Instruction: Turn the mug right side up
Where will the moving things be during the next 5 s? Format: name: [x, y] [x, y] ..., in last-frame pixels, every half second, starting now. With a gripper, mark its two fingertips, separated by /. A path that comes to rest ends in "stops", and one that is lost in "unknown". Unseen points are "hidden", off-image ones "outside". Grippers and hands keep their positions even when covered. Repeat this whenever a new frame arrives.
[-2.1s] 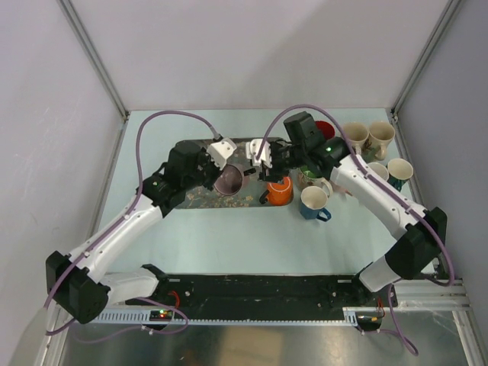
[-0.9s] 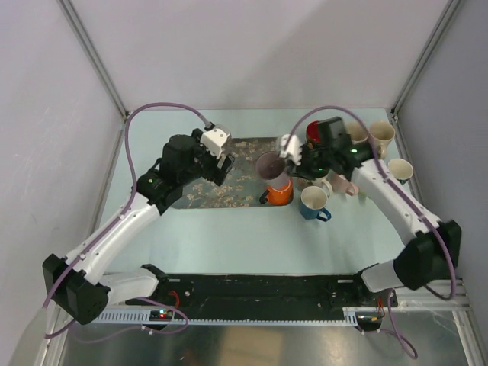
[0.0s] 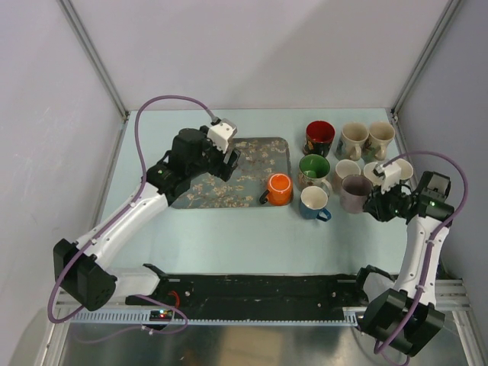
mauve mug: [356, 194] [349, 208] [347, 208] [345, 207] [345, 207] [345, 207] [345, 207] [345, 207] [345, 207] [345, 207] hidden
orange mug: [278, 189] [278, 189] [278, 189] [278, 189] [278, 189] [278, 189] [275, 187] [267, 183] [249, 167] stops
robot's left gripper: [218, 149]/[238, 164] [218, 149]/[238, 164] [217, 148]/[237, 163] [219, 148]/[237, 164] [224, 153]/[242, 169] [234, 175]/[245, 188] [228, 183]/[237, 195] [204, 179]/[215, 187] [179, 173]/[196, 177] [174, 175]/[192, 177] [172, 174]/[190, 176]
robot's right gripper: [364, 206]/[367, 205] [360, 221]/[363, 219] [354, 217]/[357, 215] [351, 228]/[357, 222] [347, 221]/[363, 208] [300, 196]/[313, 178] [287, 195]/[293, 175] [278, 185]/[280, 172] [265, 168]/[273, 146] [237, 173]/[257, 158] [237, 165]/[256, 150]

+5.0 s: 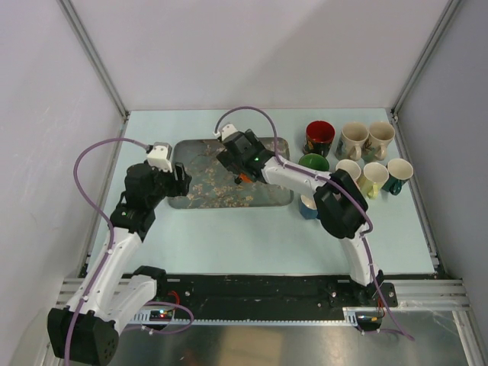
orange mug: [249, 168] hidden [271, 168] [268, 167] [265, 164] [264, 160] [264, 157] [263, 152] [261, 145] [250, 147] [254, 150]
robot's left gripper: [172, 174]/[190, 176] [173, 174]/[190, 176] [175, 175]/[192, 177] [176, 175]/[193, 177] [178, 175]/[194, 177] [179, 168]/[195, 171] [178, 166]/[195, 168] [188, 159]/[204, 170] [223, 153]/[228, 175] [239, 143]/[243, 160] [247, 142]/[247, 142]
robot's right gripper: [238, 165]/[257, 150] [264, 173]/[281, 156] [269, 179]/[287, 164] [268, 184]/[277, 175] [262, 178]/[277, 167] [269, 176]/[279, 172] [271, 173]/[276, 170] [270, 171]/[272, 170] [266, 171]/[266, 172] [255, 167]/[255, 168] [259, 167]/[259, 169]

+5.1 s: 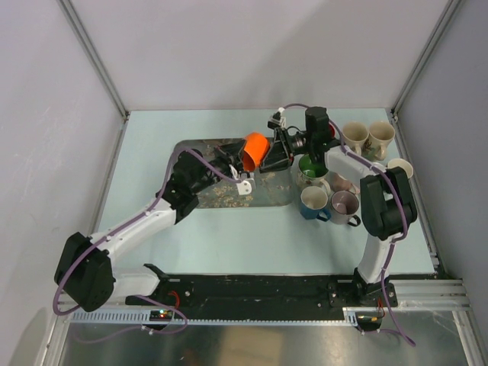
orange mug: [255, 151] [245, 167] [238, 182] [238, 182] [246, 179] [295, 161] [330, 179] [364, 196] [379, 207] stops
robot's left gripper: [246, 143]/[246, 143] [236, 156]/[236, 156] [232, 177]/[232, 177] [236, 172]/[236, 172] [225, 156]/[241, 173] [209, 144]/[231, 159] [216, 150]/[237, 165] stops
robot's right gripper: [260, 166]/[260, 171] [275, 156]/[283, 143] [264, 194]/[263, 172] [259, 185]/[257, 172] [259, 181]/[258, 177] [322, 171]/[324, 168] [385, 209]/[389, 208] [382, 222]/[386, 221] [384, 224]/[388, 223] [381, 228]/[385, 228] [380, 231]/[389, 228]

